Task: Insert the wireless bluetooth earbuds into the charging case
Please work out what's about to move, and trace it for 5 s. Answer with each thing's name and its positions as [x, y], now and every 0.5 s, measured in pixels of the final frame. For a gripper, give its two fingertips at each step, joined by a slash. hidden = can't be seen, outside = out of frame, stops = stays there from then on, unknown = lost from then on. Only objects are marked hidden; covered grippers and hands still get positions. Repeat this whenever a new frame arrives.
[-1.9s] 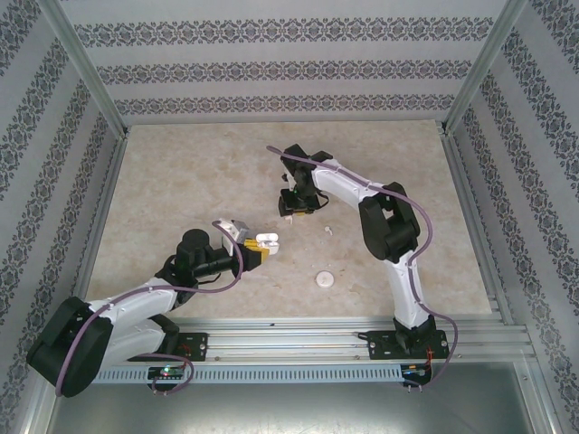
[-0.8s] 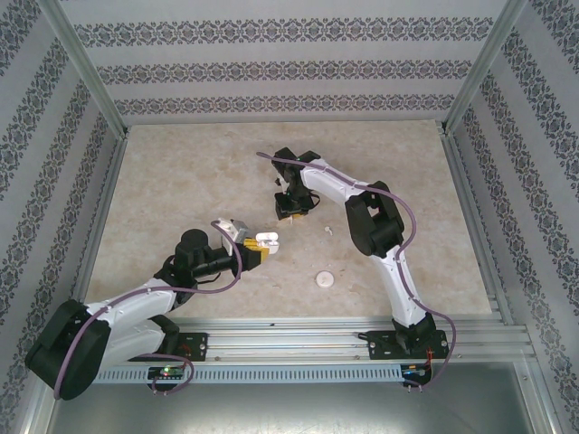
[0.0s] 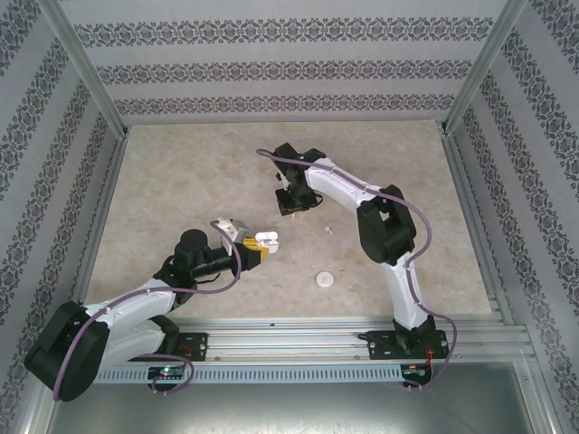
white rectangular charging case: [267, 241] [269, 239] [276, 222] [276, 218] [277, 214] stops
robot's left gripper: [264, 246]/[266, 248] [266, 243]/[268, 245] [274, 227]/[275, 228] [277, 218]/[278, 220] stops
robot's right gripper: [288, 213]/[295, 212] [285, 201]/[293, 199] [285, 191]/[293, 189] [289, 193]/[297, 191] [285, 201]/[292, 198] [284, 204]/[291, 201] [283, 204]/[290, 201] [283, 205]/[290, 202] [282, 207]/[289, 203] stops

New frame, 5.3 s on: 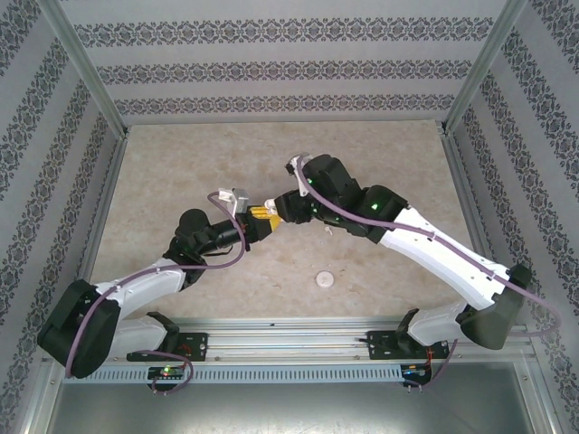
white rectangular charging case: [276, 210] [279, 216] [280, 219] [280, 220] [280, 223] [272, 222] [261, 211] [253, 203] [249, 200] stops
robot's left gripper: [276, 213]/[277, 215] [277, 221]/[277, 223] [277, 223]/[278, 225] [277, 223]/[278, 226] [276, 225]/[277, 227] [272, 226]/[273, 227] [252, 212]/[254, 212] [252, 205]/[253, 204] [240, 204]/[247, 201] [224, 197]/[233, 193] [225, 218]/[234, 214]
robot's right gripper: [280, 202]/[295, 196] [282, 196]/[292, 196] [274, 201]/[282, 202] [273, 204]/[282, 205] [273, 211]/[281, 212] [290, 218]/[299, 218] [312, 238]/[324, 240] [320, 262]/[335, 263] [325, 277]/[342, 277] [327, 287]/[345, 286] [320, 282]/[339, 279]

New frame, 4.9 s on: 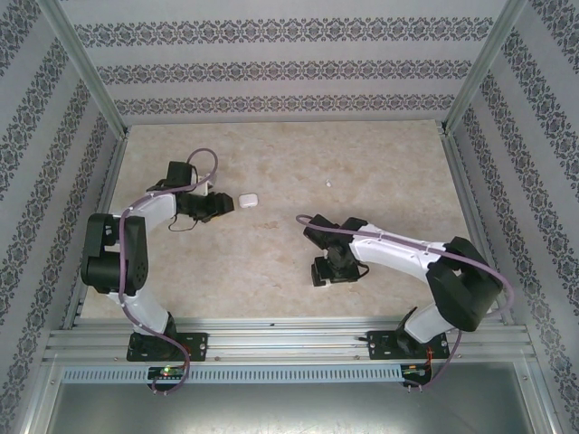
white round charging case: [325, 279] [325, 279] [325, 279] hidden hidden hidden hidden hidden [283, 226] [278, 216] [282, 212]
robot's left gripper: [224, 212]/[233, 208] [226, 223]/[235, 219] [227, 225]/[235, 221] [237, 222]/[244, 220] [265, 235]/[271, 236] [274, 238]/[280, 237] [280, 240]/[285, 239] [284, 237]/[285, 237] [278, 227]/[279, 227] [274, 216]/[275, 216] [278, 211]/[278, 211]
robot's right gripper: [321, 283]/[341, 280] [316, 283]/[336, 280] [317, 283]/[332, 279] [302, 256]/[316, 249] [287, 245]/[298, 235] [281, 246]/[291, 234] [282, 249]/[292, 236] [282, 247]/[292, 234] [280, 233]/[297, 218] [289, 208]/[303, 205] [282, 205]/[290, 205]

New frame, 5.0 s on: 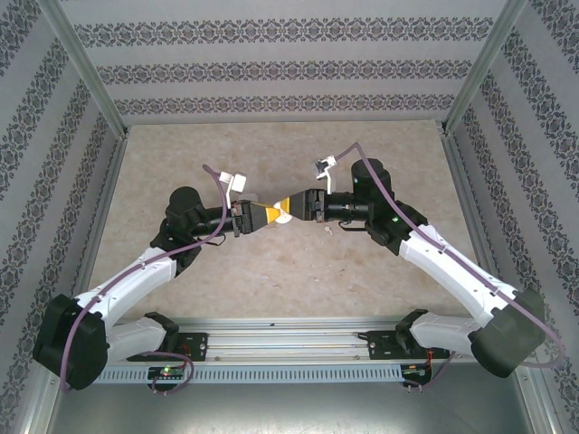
white round charging case: [282, 212] [283, 212] [281, 212] [278, 210] [273, 214] [271, 214] [271, 213] [271, 212] [271, 215] [268, 216] [266, 217]
robot's left gripper: [278, 211]/[278, 211] [278, 209]/[278, 210] [268, 207]/[269, 209] [256, 212]/[259, 227] [266, 216]/[269, 230] [269, 213]/[271, 223] [270, 215]/[271, 222] [271, 218]/[271, 220] [270, 222]/[270, 224] [267, 222]/[267, 224] [265, 224]/[266, 225]
robot's right gripper: [282, 205]/[289, 205] [282, 204]/[285, 204] [285, 205]/[287, 204] [278, 204]/[280, 201] [272, 208]/[275, 205] [271, 208]/[274, 205] [270, 208]/[272, 205] [271, 205]/[274, 202] [271, 201]/[278, 197] [278, 197]/[288, 195] [306, 196]/[321, 197]

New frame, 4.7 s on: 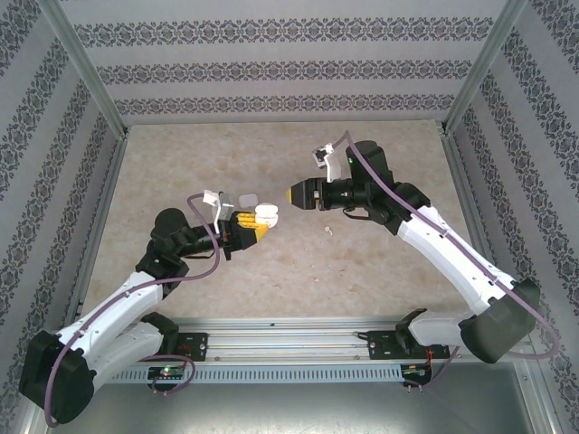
robot's right gripper: [288, 195]/[300, 194] [312, 207]/[327, 209] [318, 220]/[333, 218] [322, 227]/[335, 224] [325, 229]/[332, 228] [326, 232]/[329, 232] [320, 208]/[323, 207] [299, 196]/[301, 195] [272, 208]/[273, 207] [267, 210]/[268, 209] [265, 211]/[267, 210]

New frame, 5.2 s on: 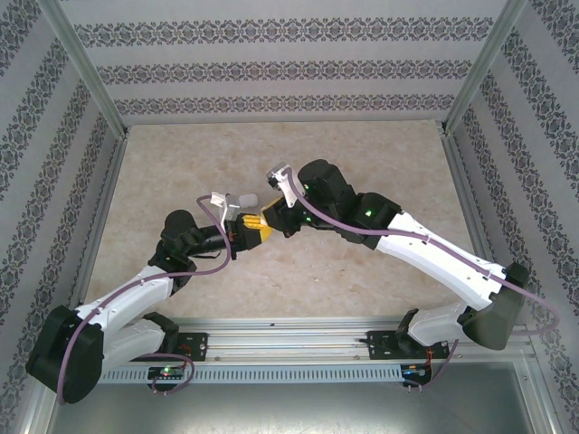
robot's right gripper: [264, 212]/[267, 210] [262, 216]/[269, 210] [261, 210]/[271, 203] [277, 198]/[287, 192] [313, 194]/[326, 194] [326, 179]/[340, 181] [323, 174]/[337, 175] [326, 182]/[334, 182] [327, 188]/[332, 188] [316, 227]/[321, 226] [312, 242]/[323, 239]

